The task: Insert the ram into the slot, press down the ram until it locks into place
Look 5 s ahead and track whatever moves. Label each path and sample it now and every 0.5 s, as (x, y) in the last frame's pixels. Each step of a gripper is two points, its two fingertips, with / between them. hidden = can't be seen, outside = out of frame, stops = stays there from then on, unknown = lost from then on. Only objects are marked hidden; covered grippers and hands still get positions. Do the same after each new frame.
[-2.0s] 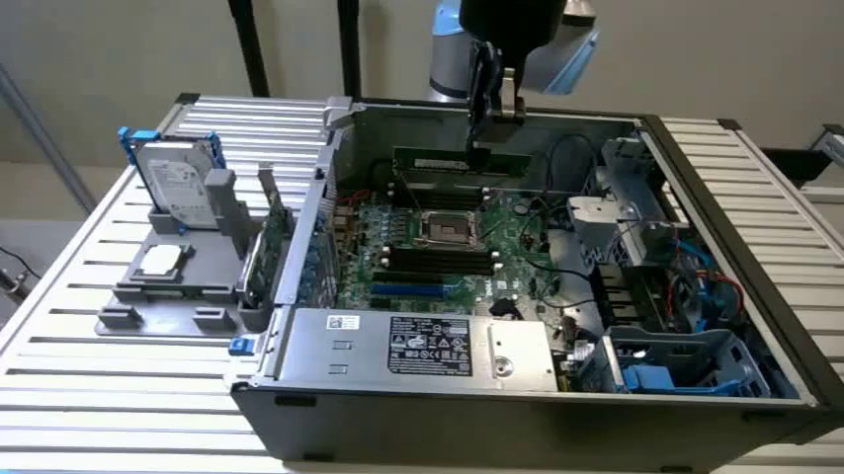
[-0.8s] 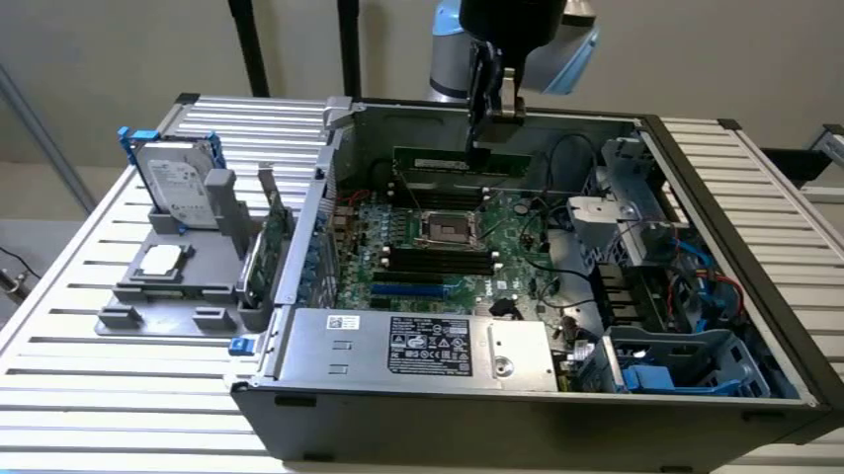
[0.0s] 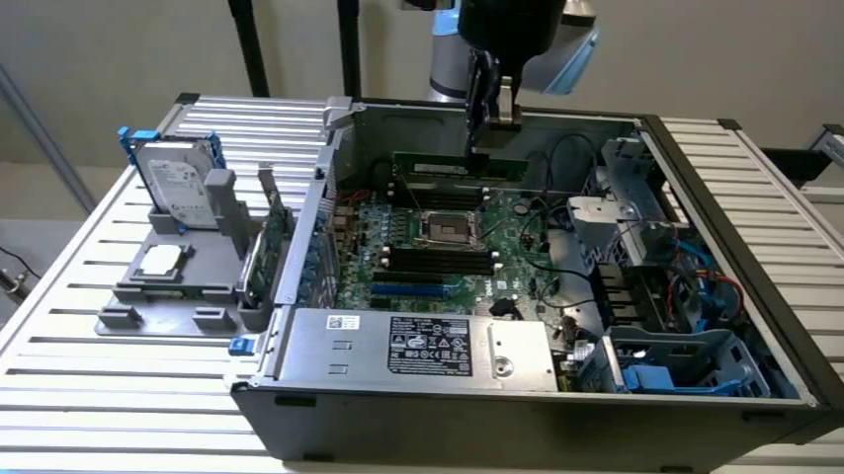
green RAM stick: (459, 169) (458, 172) (457, 176) (456, 179) (455, 184) (456, 190) (458, 196) (459, 202) (459, 208) (456, 214) (454, 220)
black robot gripper: (476, 175)/(475, 166) (474, 179)/(473, 170) (472, 182)/(471, 173) (471, 186)/(469, 177) (470, 191)/(469, 181) (471, 196)/(470, 187) (473, 202)/(471, 193) (473, 208)/(472, 198) (472, 213)/(471, 204) (469, 219)/(468, 210) (466, 225)/(465, 216)

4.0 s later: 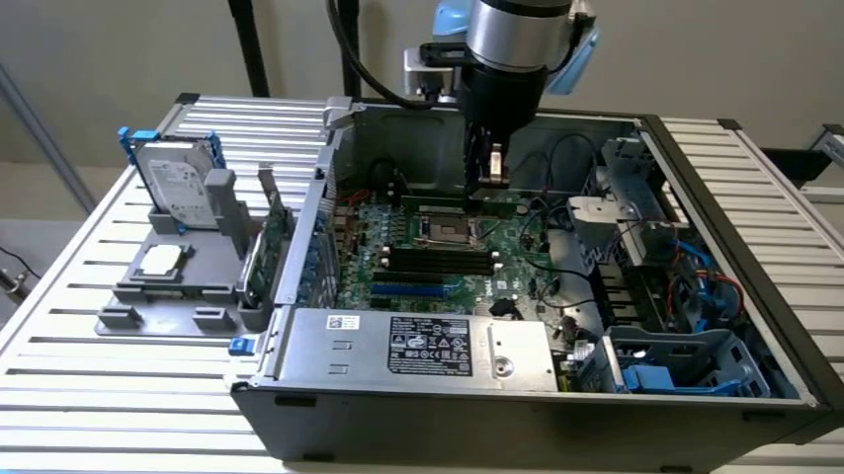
green RAM stick: (459, 208) (456, 214) (454, 220) (451, 226) (448, 232) (446, 237) (445, 243) (444, 247) stops
black robot gripper: (472, 213)/(471, 204) (469, 219)/(468, 210) (466, 225)/(465, 216) (463, 230)/(463, 222) (460, 236)/(460, 228) (458, 241)/(458, 233) (455, 246)/(455, 239) (454, 251)/(454, 243) stops

